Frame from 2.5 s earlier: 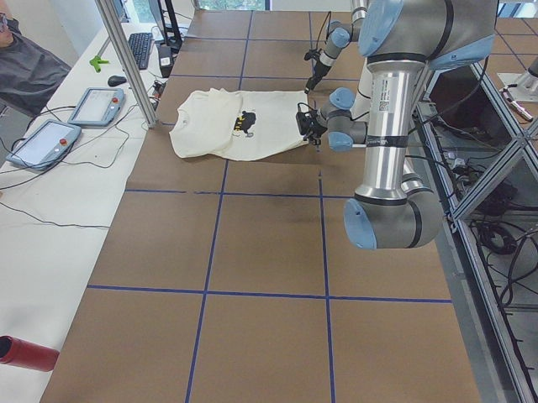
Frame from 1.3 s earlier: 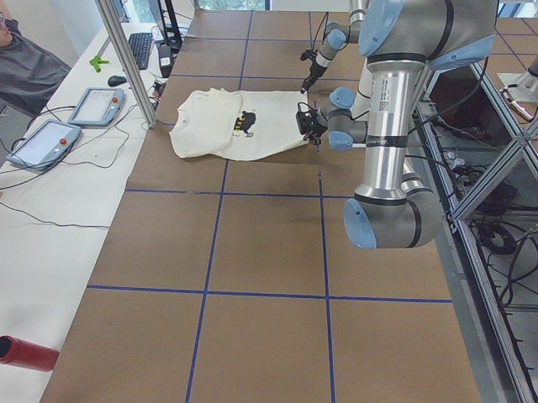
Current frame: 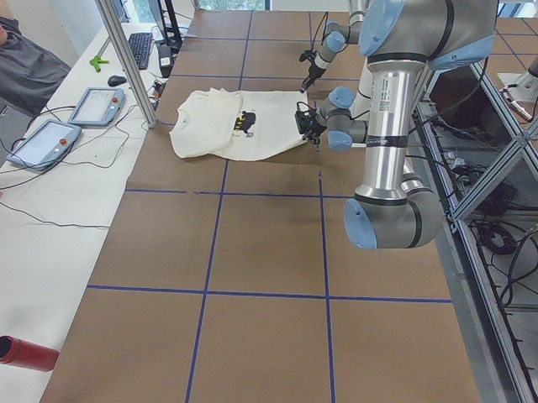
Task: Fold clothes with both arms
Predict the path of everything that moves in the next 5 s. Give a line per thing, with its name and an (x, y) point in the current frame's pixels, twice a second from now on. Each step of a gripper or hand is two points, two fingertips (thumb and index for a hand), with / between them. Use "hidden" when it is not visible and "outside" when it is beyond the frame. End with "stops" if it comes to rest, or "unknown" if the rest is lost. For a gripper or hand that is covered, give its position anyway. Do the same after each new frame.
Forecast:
cream T-shirt: (238, 124) (239, 122) (245, 120) (259, 118) (260, 119) (253, 122) (251, 123) (249, 124) stops
robot's left gripper: (304, 139)/(304, 139) (304, 139)/(304, 139) (313, 122)/(313, 122) (324, 103)/(324, 103) (287, 104)/(287, 104) (255, 115)/(255, 115) (235, 129)/(235, 129) (218, 145)/(218, 145) (214, 153)/(214, 153) (217, 148)/(218, 142) (244, 147)/(249, 131)
robot's right gripper: (302, 93)/(304, 91) (302, 90)/(303, 90) (309, 64)/(309, 64) (313, 43)/(313, 43) (297, 41)/(298, 41) (267, 48)/(268, 47) (245, 69)/(245, 69) (239, 81)/(239, 81) (236, 85)/(236, 85) (233, 87)/(237, 82) (234, 82)/(239, 73)

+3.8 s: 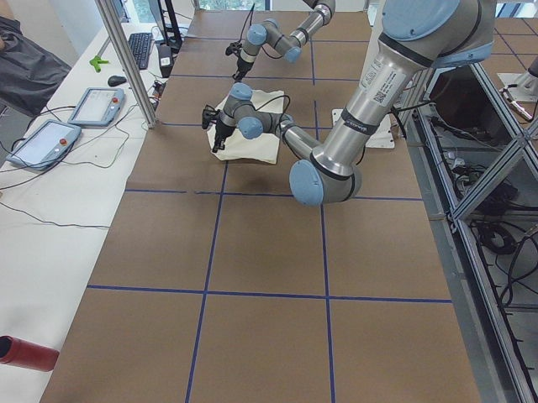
cream T-shirt: (247, 125) (247, 125) (246, 126) (245, 126) (245, 126) (245, 126) (245, 126) (244, 127) (240, 133) (234, 138) (228, 141)
robot's left gripper: (215, 152)/(215, 152) (214, 152)/(214, 149) (231, 146)/(235, 133) (258, 153)/(260, 137) (268, 158)/(269, 149) (271, 163)/(271, 155) (272, 162)/(272, 157) (270, 161)/(270, 161) (254, 165)/(254, 165) (208, 178)/(208, 178) (173, 167)/(173, 167)
robot's right gripper: (237, 84)/(237, 84) (234, 87)/(237, 85) (234, 83)/(239, 74) (235, 82)/(239, 72) stops

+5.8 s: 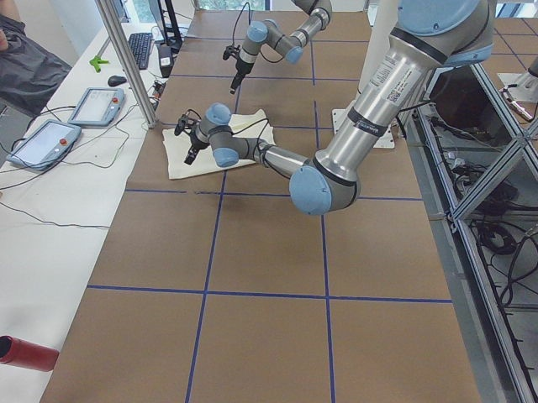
cream T-shirt: (218, 145) (218, 145) (218, 145) (218, 145) (218, 145) (218, 144) (234, 131) stops
hand on the left: outside outside (26, 28)/(33, 26) (38, 35)/(44, 33) (50, 41)/(55, 40) (52, 47)/(59, 45) (55, 53)/(62, 52) (61, 57)/(70, 59) stops
hand on the right: outside outside (21, 14)/(18, 8) (32, 25)/(28, 20) (43, 36)/(38, 32) (45, 42)/(40, 39) (48, 51)/(42, 48) (54, 57)/(48, 57) (57, 58)/(51, 61) stops
robot's left gripper: (187, 162)/(194, 148) (193, 158)/(202, 141) (194, 159)/(203, 142) (195, 160)/(203, 143) (195, 160)/(203, 143) (196, 160)/(204, 143) (196, 160)/(204, 143) (197, 157)/(205, 141) (212, 144)/(221, 128) (222, 147)/(233, 133) (229, 145)/(241, 132)
robot's right gripper: (233, 93)/(239, 84) (227, 112)/(233, 104) (232, 119)/(237, 111) (235, 120)/(239, 113) (236, 117)/(237, 116) (238, 114)/(238, 113) (256, 102)/(257, 101) (262, 101)/(265, 95) (261, 97)/(263, 89) (256, 94)/(255, 83) (264, 99)/(258, 87)

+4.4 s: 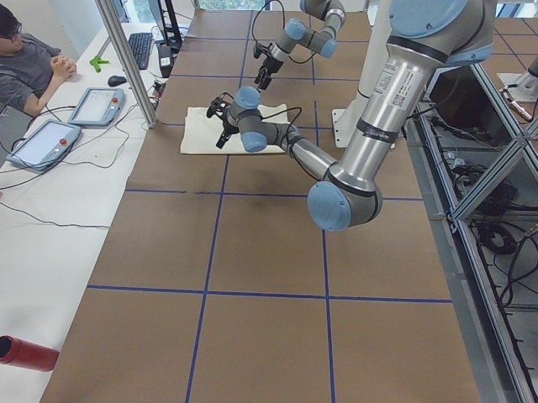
robot's left gripper: (219, 146)/(230, 131) (228, 145)/(240, 132) (229, 144)/(241, 131) (230, 144)/(242, 131) (229, 144)/(242, 131) (229, 144)/(241, 131) (229, 143)/(241, 130) (229, 143)/(241, 130) (230, 143)/(241, 129) (238, 137)/(245, 121) (262, 137)/(262, 119)
robot's right gripper: (256, 94)/(256, 84) (261, 97)/(256, 85) (271, 107)/(264, 97) (274, 111)/(269, 104) (274, 112)/(271, 107) (274, 110)/(273, 110) (273, 109)/(273, 109) (275, 102)/(275, 102) (275, 102)/(272, 97) (265, 91)/(261, 82) (259, 81)/(261, 77)

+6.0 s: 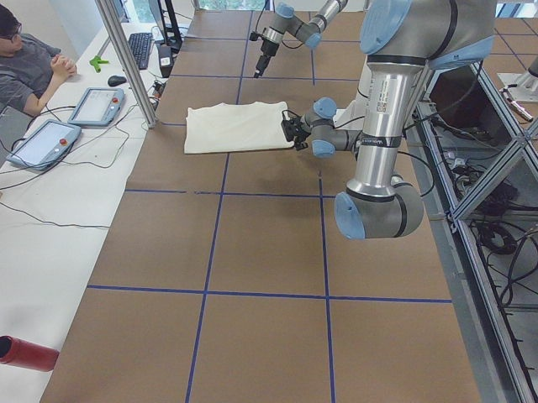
robot's left gripper: (292, 148)/(288, 135) (295, 149)/(290, 137) (294, 149)/(289, 137) (293, 148)/(289, 136) (293, 146)/(289, 137) (291, 143)/(290, 139) (291, 141)/(290, 140) (291, 139)/(291, 138) stops
robot's right gripper: (256, 78)/(260, 76) (256, 78)/(260, 76) (256, 78)/(260, 76) (256, 78)/(260, 76) (256, 78)/(260, 76) (255, 78)/(259, 76) (254, 83)/(260, 80) (257, 93)/(264, 88) (260, 99)/(267, 93) (264, 102)/(270, 96) (263, 105)/(269, 99)

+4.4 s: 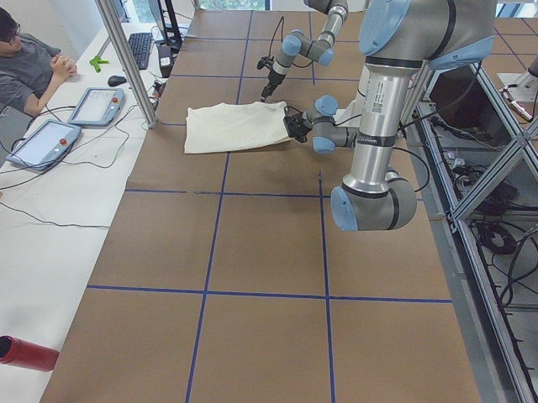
cream T-shirt: (237, 127) (237, 127) (237, 127) (237, 127) (237, 127) (237, 127) (237, 127) (239, 126) (254, 121) (269, 117) (266, 119)
robot's left gripper: (291, 136)/(291, 135) (291, 135)/(291, 135) (291, 136)/(291, 135) (291, 136)/(291, 135) (291, 135)/(291, 134) (291, 135)/(291, 134) (291, 135)/(291, 134) (292, 128)/(292, 127) (301, 108)/(300, 107) (308, 95)/(308, 94) (288, 97)/(288, 96)
robot's right gripper: (263, 102)/(269, 95) (264, 104)/(270, 98) (263, 106)/(268, 100) (263, 106)/(268, 100) (263, 107)/(268, 102) (265, 107)/(267, 105) (265, 106)/(266, 105) (265, 103)/(265, 103) (279, 86)/(280, 85) (291, 77)/(291, 77) (281, 84)/(281, 84)

